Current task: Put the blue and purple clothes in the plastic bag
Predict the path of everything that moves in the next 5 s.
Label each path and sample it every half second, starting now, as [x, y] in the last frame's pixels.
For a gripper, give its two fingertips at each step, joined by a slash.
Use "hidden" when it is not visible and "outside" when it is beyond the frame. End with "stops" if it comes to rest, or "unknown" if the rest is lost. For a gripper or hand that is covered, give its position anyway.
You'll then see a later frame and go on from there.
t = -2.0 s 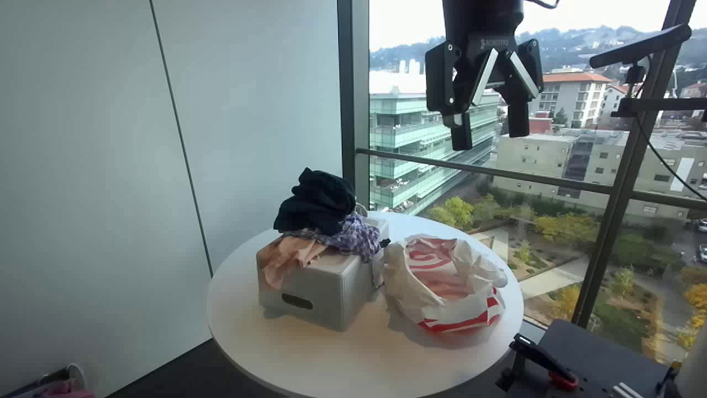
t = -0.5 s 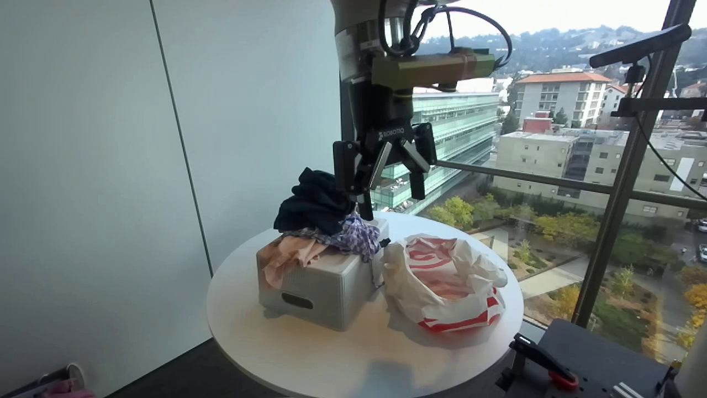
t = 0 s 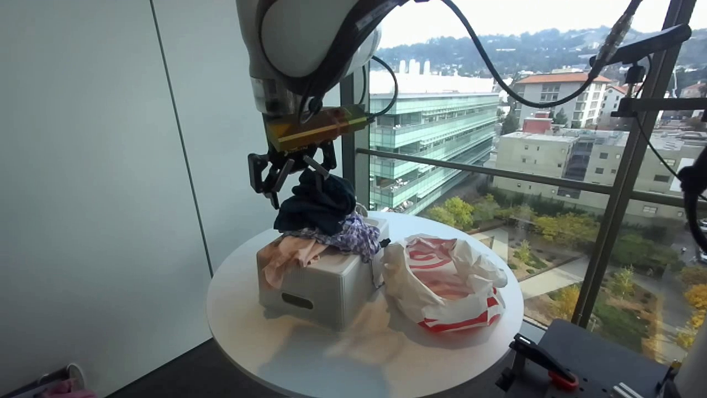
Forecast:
dark blue garment: [317, 205] [317, 205] [317, 205] [317, 207] [317, 208] [324, 192] [339, 157] [353, 122] [402, 108] [451, 128] [440, 174]
gripper: [320, 190]/[279, 206] [315, 181]/[281, 193] [329, 186]/[299, 197] [334, 196]/[309, 205] [329, 205]/[319, 208] [318, 183]/[316, 184] [311, 102]/[309, 102] [343, 10]/[341, 10] outside outside [454, 64]/[451, 64]

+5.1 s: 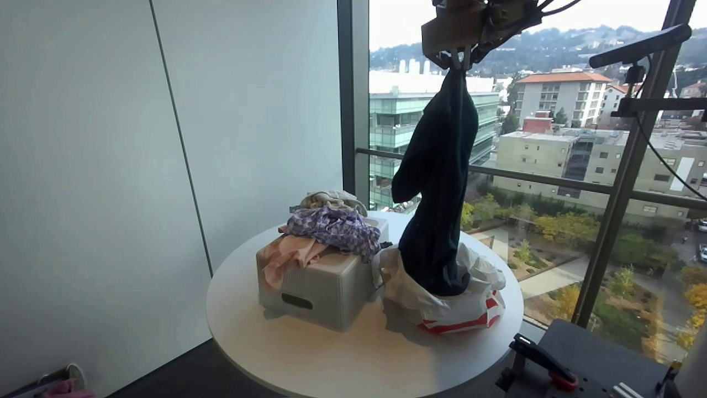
dark blue garment: [437, 186] [468, 206] [458, 249] [448, 264] [426, 241] [438, 252] [448, 272] [450, 283] [449, 290] [447, 297] [436, 292]
gripper: [461, 76]/[459, 76] [488, 114]/[485, 114] [463, 179]/[460, 180] [437, 195]/[435, 196] [419, 156]/[417, 156] [443, 189]/[441, 190] [464, 221]/[462, 222] [450, 268]/[449, 269] [438, 276]/[436, 277] [443, 296]/[442, 297] [436, 281]/[422, 287]

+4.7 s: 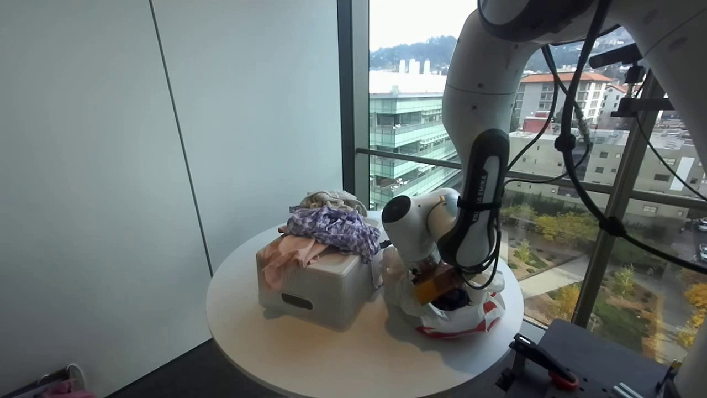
dark blue garment: [447, 297] [430, 290] [411, 302] stops
white and red plastic bag: [443, 290] [435, 288] [426, 294] stops
gripper: [445, 296]/[442, 298] [431, 265]/[411, 274] [429, 212]/[399, 234] [425, 191]/[396, 222] [366, 223]/[330, 244] [362, 225]/[327, 247] [346, 212]/[312, 226] [340, 222]/[309, 224] [335, 225]/[308, 218] [335, 225]/[315, 218] [329, 220]/[324, 218]

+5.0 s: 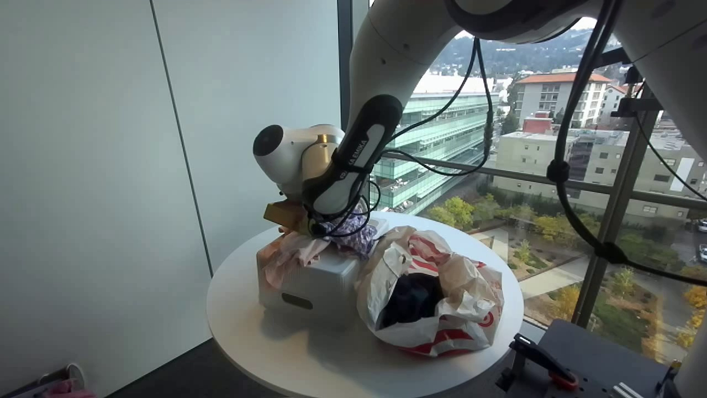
purple checkered garment: [336, 230] [333, 213] [323, 191] [313, 168] [318, 145] [339, 120] [375, 101] [422, 109] [446, 150] [463, 151] [451, 162]
gripper: [329, 220]/[324, 218] [324, 194]/[322, 193] [311, 160]/[308, 158] [304, 121]/[302, 120] [311, 89]/[309, 87] [334, 56]/[331, 53] [369, 28]/[367, 26] [416, 41]/[413, 40] [442, 84]/[438, 83] [459, 85]/[455, 84] [440, 94]/[436, 94]

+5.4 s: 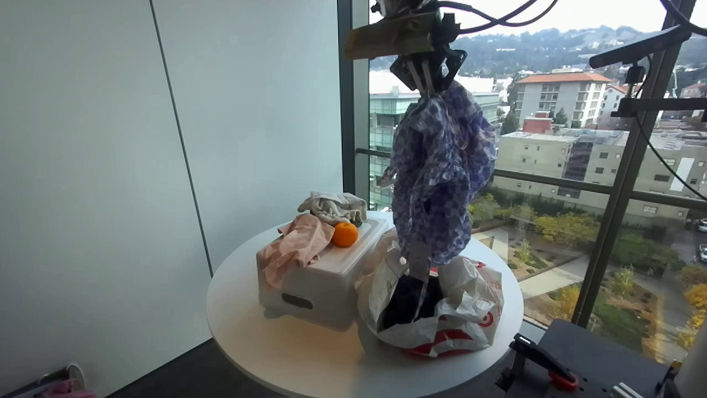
purple checkered garment: [441, 171] [453, 223] [436, 253] [425, 268] [441, 279] [449, 289] [448, 290] [440, 298] stops
gripper: [439, 105]/[435, 105] [454, 159]/[449, 160] [430, 200]/[425, 200] [419, 215]/[416, 215] [456, 231]/[452, 232] [468, 249]/[464, 250] [457, 248]/[453, 249] [422, 268]/[418, 268] [426, 270]/[423, 269] [422, 292]/[420, 291] [426, 275]/[413, 273]

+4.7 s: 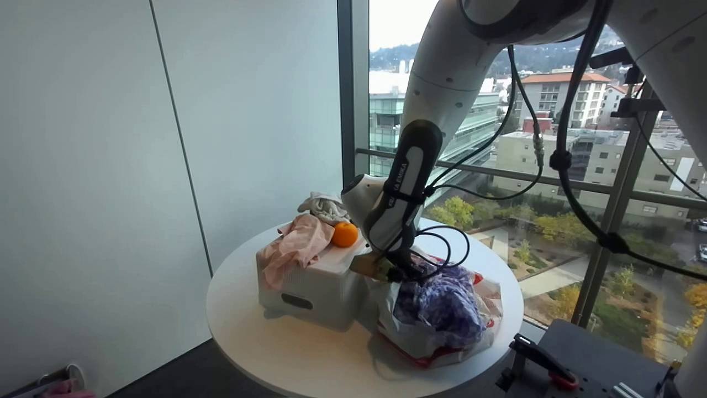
gripper: [422, 291]/[416, 289] [426, 248]/[407, 248] [437, 215]/[414, 221] [441, 218]/[418, 224] [455, 217]/[432, 221] [483, 242]/[458, 234] [488, 257]/[463, 246] [495, 288]/[471, 272] [473, 301]/[455, 279] [463, 320]/[446, 295] [457, 332]/[441, 305]

